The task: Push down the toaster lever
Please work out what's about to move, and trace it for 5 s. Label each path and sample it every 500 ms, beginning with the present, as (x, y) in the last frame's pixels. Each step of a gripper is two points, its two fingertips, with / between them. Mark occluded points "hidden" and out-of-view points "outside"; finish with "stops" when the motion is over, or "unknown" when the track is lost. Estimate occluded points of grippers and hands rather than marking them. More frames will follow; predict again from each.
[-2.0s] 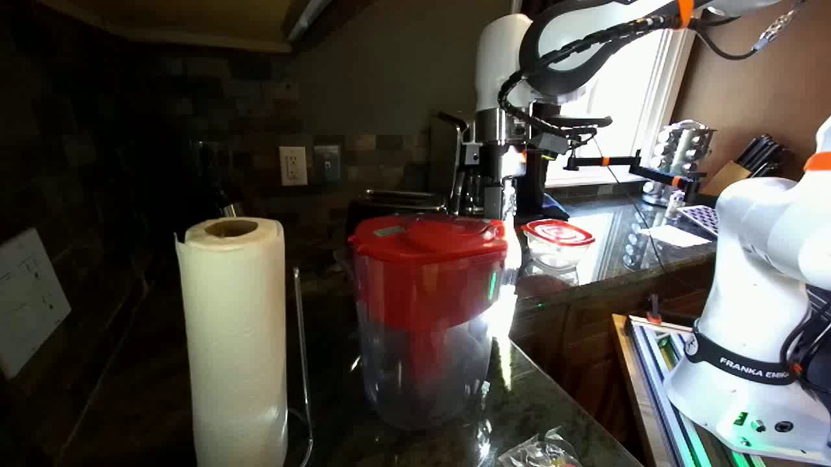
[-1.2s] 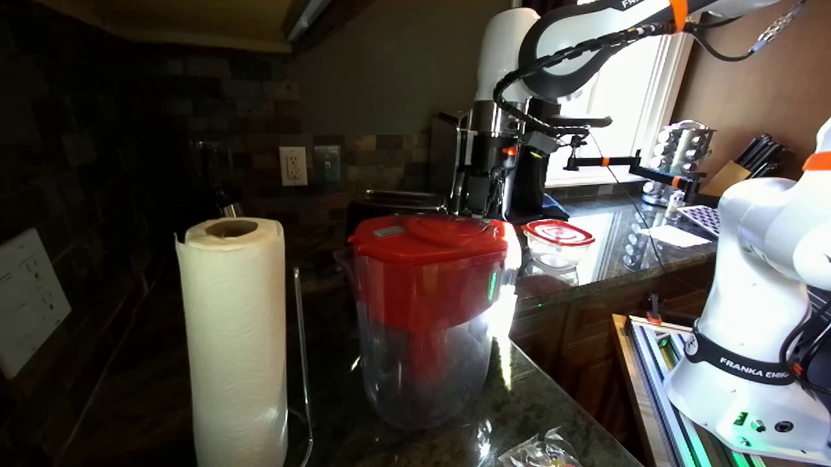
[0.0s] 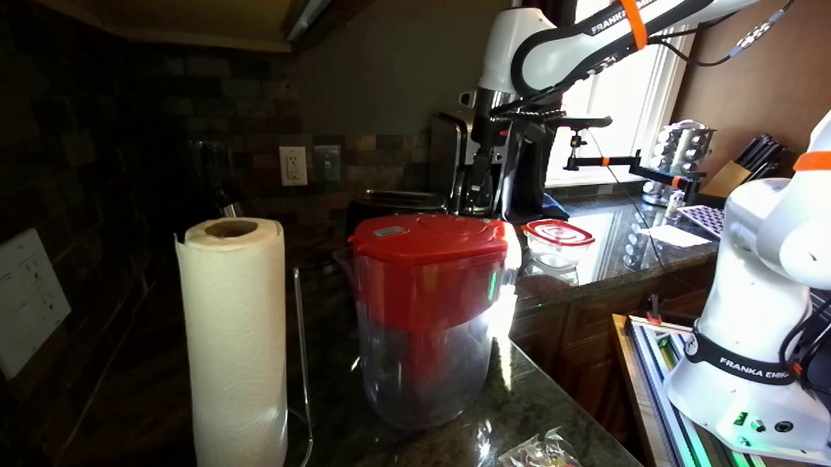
gripper: (480, 184)/(475, 198) (478, 197)/(473, 210) (477, 196)/(473, 209) (477, 196)/(473, 208) (477, 196)/(472, 208) (474, 205)/(472, 212) (469, 210)/(469, 211) (464, 214)/(464, 214) (463, 220)/(463, 220) stops

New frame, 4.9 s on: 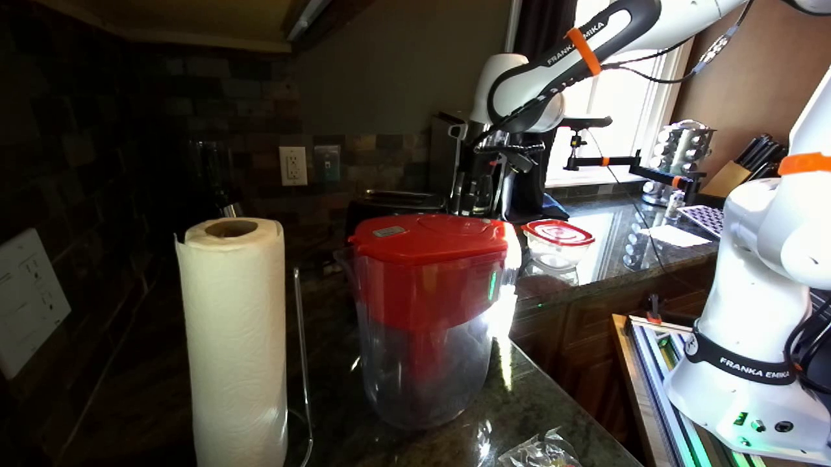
gripper: (463, 223)/(463, 223) (463, 223)/(463, 223) (463, 224)/(463, 224) (462, 232)/(462, 233) (461, 240)/(461, 240) (461, 242)/(461, 242) (461, 242)/(461, 242) (461, 236)/(461, 236) (471, 219)/(471, 219) (485, 217)/(485, 217) (493, 209)/(493, 211)

